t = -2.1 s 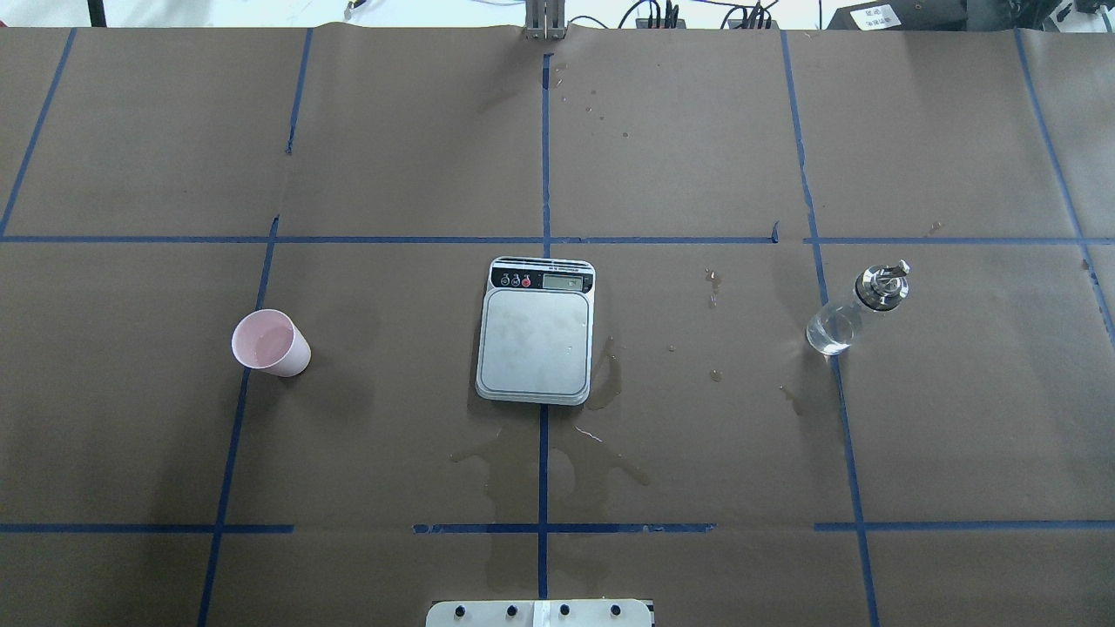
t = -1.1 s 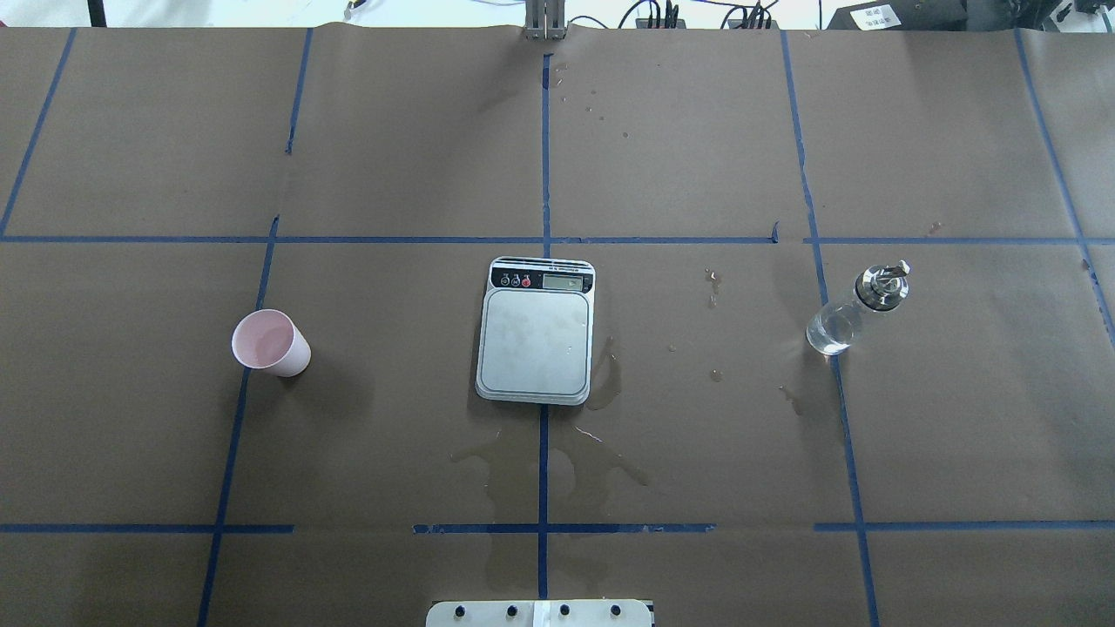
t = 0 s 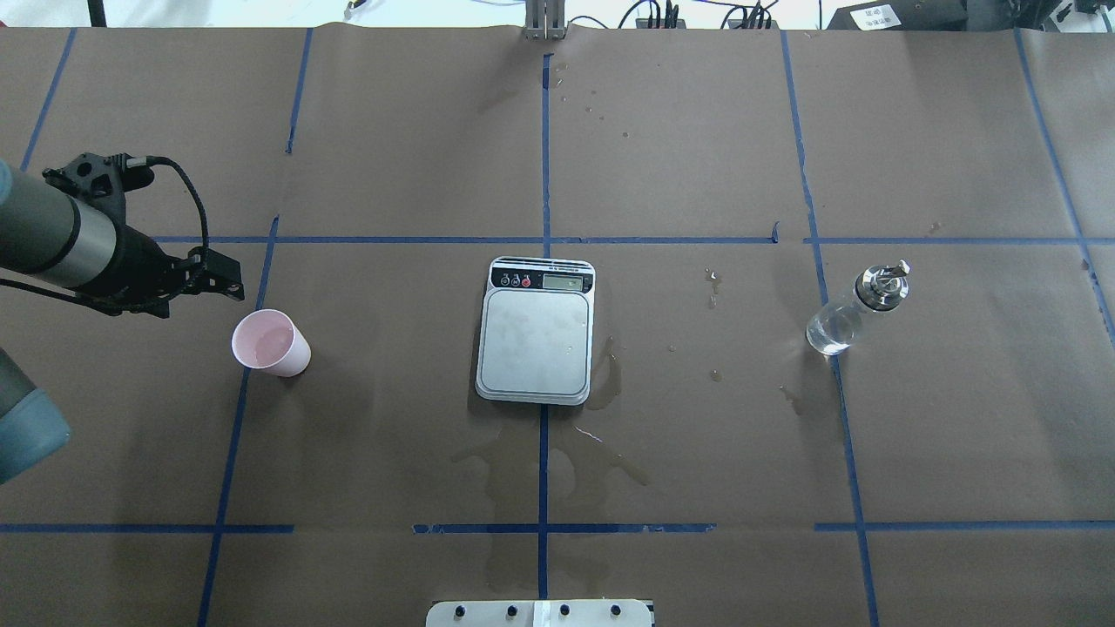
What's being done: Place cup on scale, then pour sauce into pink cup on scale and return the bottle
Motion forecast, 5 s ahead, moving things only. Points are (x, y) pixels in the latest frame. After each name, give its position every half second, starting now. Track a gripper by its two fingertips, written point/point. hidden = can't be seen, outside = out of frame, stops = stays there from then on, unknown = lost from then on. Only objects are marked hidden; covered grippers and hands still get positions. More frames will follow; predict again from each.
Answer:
pink cup: (272, 343) (272, 343) (272, 343) (272, 343) (272, 343) (274, 342) (292, 332) (384, 287) (499, 292) (533, 317) (534, 322)
robot's left gripper: (170, 309)/(239, 294) (187, 324)/(254, 310) (193, 330)/(260, 317) (202, 344)/(269, 333) (214, 357)/(275, 347) (247, 355)/(255, 354) (264, 344)/(267, 343) (356, 302)/(359, 301) (474, 307)/(477, 306) (505, 332)/(508, 331) (508, 336)/(511, 335)

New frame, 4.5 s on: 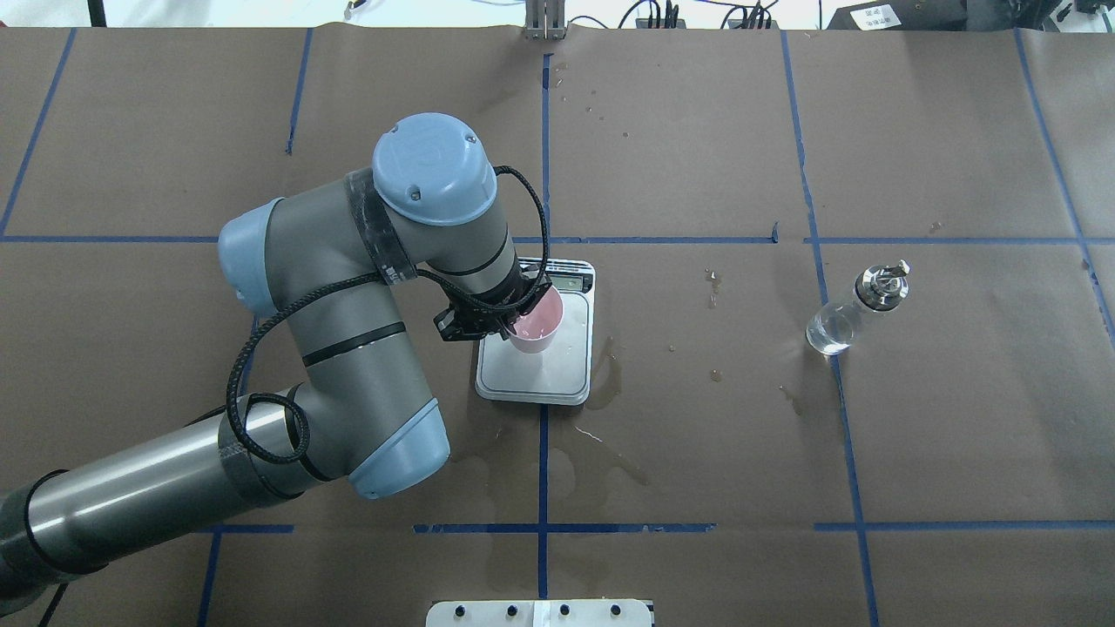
robot's left gripper: (505, 332)/(508, 330) (508, 336)/(511, 335) (508, 336)/(512, 334) (481, 343)/(540, 314) (446, 310)/(520, 280) (375, 260)/(457, 228) (285, 216)/(372, 188) (153, 184)/(246, 174) (48, 179)/(143, 188) outside outside
robot's right gripper: outside outside outside outside outside outside (1049, 252)/outside (983, 306)/(1063, 323) (905, 339)/(984, 348) (852, 326)/(926, 333) (835, 313)/(906, 319)

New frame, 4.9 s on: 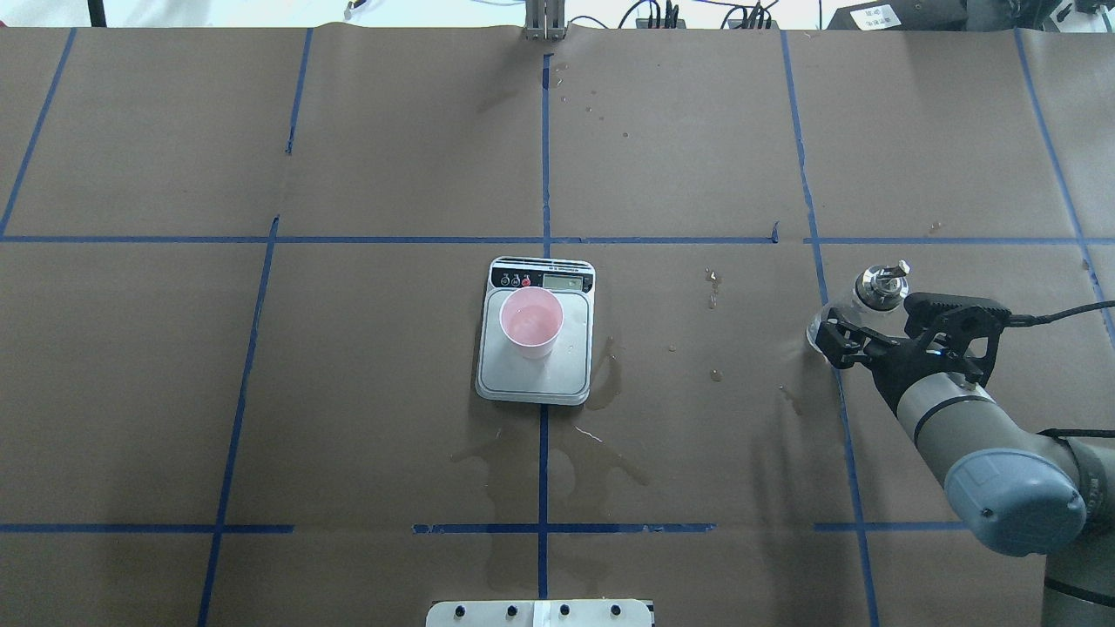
clear bottle with metal spout: (855, 310) (862, 308) (859, 308) (856, 310) (855, 310) (855, 310) (858, 306) (861, 301) (865, 296) (876, 262) (880, 212)
robot's right gripper: (833, 315)/(905, 321) (843, 309)/(916, 315) (836, 310)/(907, 316) (822, 310)/(891, 316) (818, 310)/(887, 315) (813, 307)/(877, 312) (816, 305)/(877, 309) (819, 304)/(881, 309) (831, 293)/(880, 297) (846, 251)/(898, 252) (849, 208)/(906, 201)

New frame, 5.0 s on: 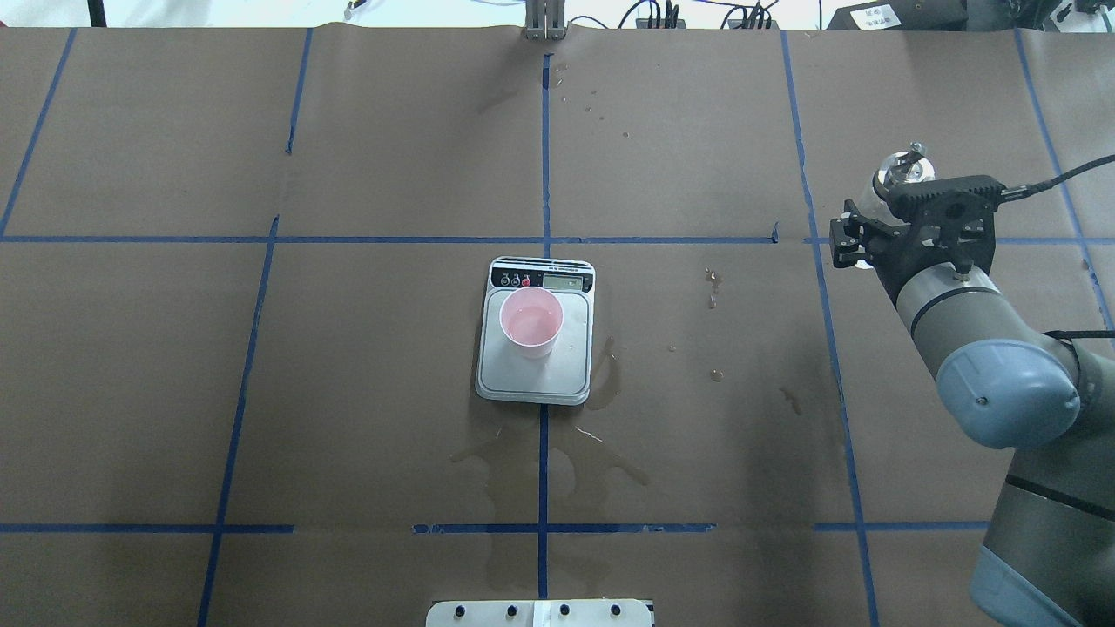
clear bottle with metal spout: (880, 209) (850, 194) (821, 179) (764, 190) (707, 213) (694, 212) (672, 203) (667, 208) (659, 210) stops
robot's right gripper: (848, 206)/(905, 198) (816, 179)/(873, 159) (803, 166)/(858, 134) (740, 188)/(787, 153) (688, 220)/(723, 185) (683, 218)/(704, 180) (663, 209)/(673, 176) (665, 210)/(665, 178) (657, 214)/(651, 185) (655, 211)/(640, 185) (657, 206)/(637, 183)

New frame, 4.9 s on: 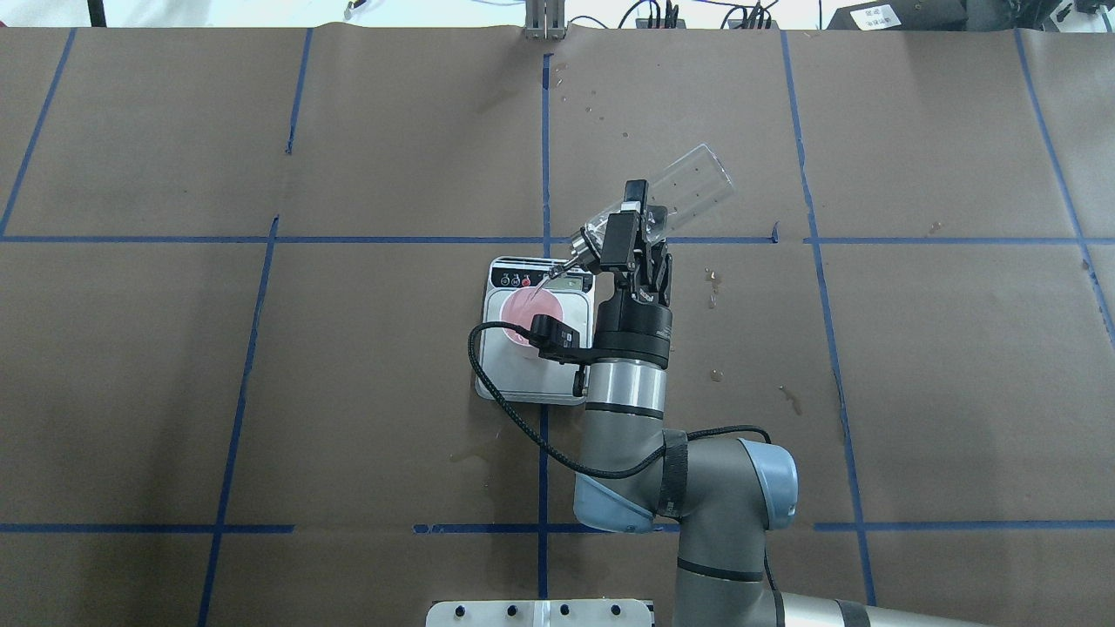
clear bottle with metal spout: (655, 206) (659, 202) (660, 205) (664, 216) (666, 223) (666, 228) (662, 230) (674, 233) (687, 235) (727, 235) (767, 229)
robot's right gripper: (656, 208)/(638, 184) (664, 201)/(637, 183) (662, 205)/(636, 187) (662, 213)/(643, 193) (664, 224)/(657, 203) (658, 226)/(662, 202) (647, 228)/(665, 202) (646, 234)/(677, 209) (660, 232)/(700, 208) (701, 223)/(746, 202) (740, 213)/(787, 192)

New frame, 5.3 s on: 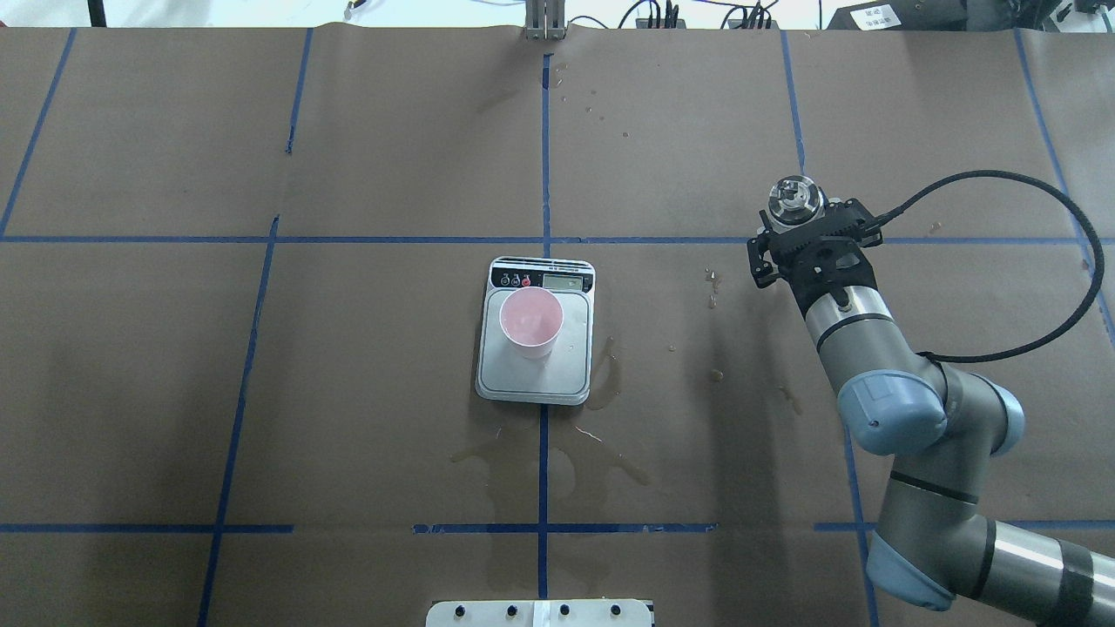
clear bottle with metal spout: (793, 225) (836, 239) (848, 258) (853, 267) (858, 272) (860, 278) (859, 283) (857, 285) stops
robot's right gripper: (766, 215)/(814, 195) (807, 236)/(859, 226) (818, 252)/(866, 256) (822, 257)/(869, 263) (828, 262)/(875, 268) (832, 266)/(878, 272) (829, 272)/(875, 278) (827, 276)/(873, 281) (825, 279)/(872, 284) (826, 281)/(886, 288) (823, 292)/(891, 298)

